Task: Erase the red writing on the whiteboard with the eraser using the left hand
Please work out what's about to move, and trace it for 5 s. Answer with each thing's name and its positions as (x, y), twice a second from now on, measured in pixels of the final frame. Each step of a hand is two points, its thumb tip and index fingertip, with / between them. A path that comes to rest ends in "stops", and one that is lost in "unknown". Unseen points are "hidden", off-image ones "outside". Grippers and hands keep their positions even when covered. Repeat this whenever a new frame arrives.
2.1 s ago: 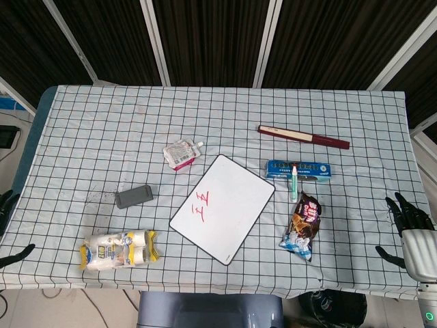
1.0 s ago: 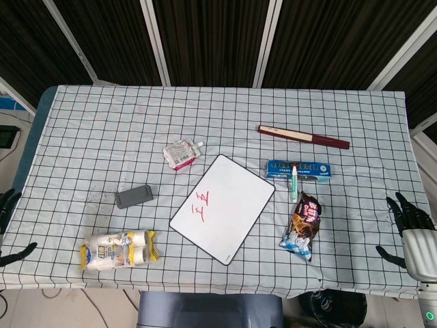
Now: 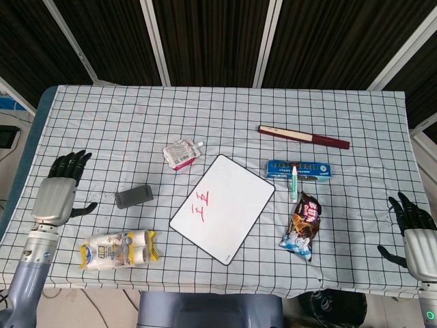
dark gray eraser: (134, 196) (134, 196) (134, 196) (134, 196) (135, 194) (135, 194) (135, 193) (138, 190) (152, 182) (183, 177) (204, 179)
left robot hand: (96, 204)/(91, 154) (116, 203)/(118, 160) (125, 204)/(130, 169) (129, 206)/(135, 178) (130, 206)/(136, 183) (130, 205)/(135, 182) (131, 203)/(136, 182) (134, 200)/(139, 179) (147, 192)/(153, 171) (175, 187)/(186, 166) (196, 188)/(209, 168)

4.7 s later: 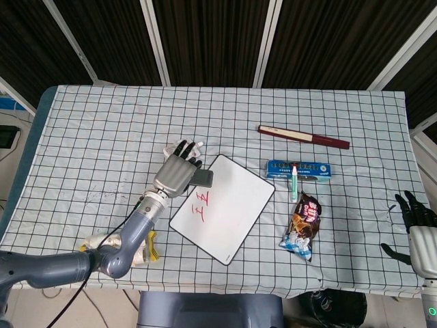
dark gray eraser: (195, 177) (211, 180) (215, 190) (209, 198) (204, 209) (203, 214) (203, 200) (206, 187) (202, 174) (159, 175) (127, 181)
left robot hand: (187, 187)/(199, 166) (202, 189)/(216, 169) (206, 199)/(221, 180) (199, 206)/(215, 187) (194, 216)/(210, 199) (192, 221)/(209, 205) (194, 208)/(210, 190) (197, 195)/(211, 177) (194, 182)/(207, 164) (151, 184)/(162, 164) (121, 190)/(130, 171)

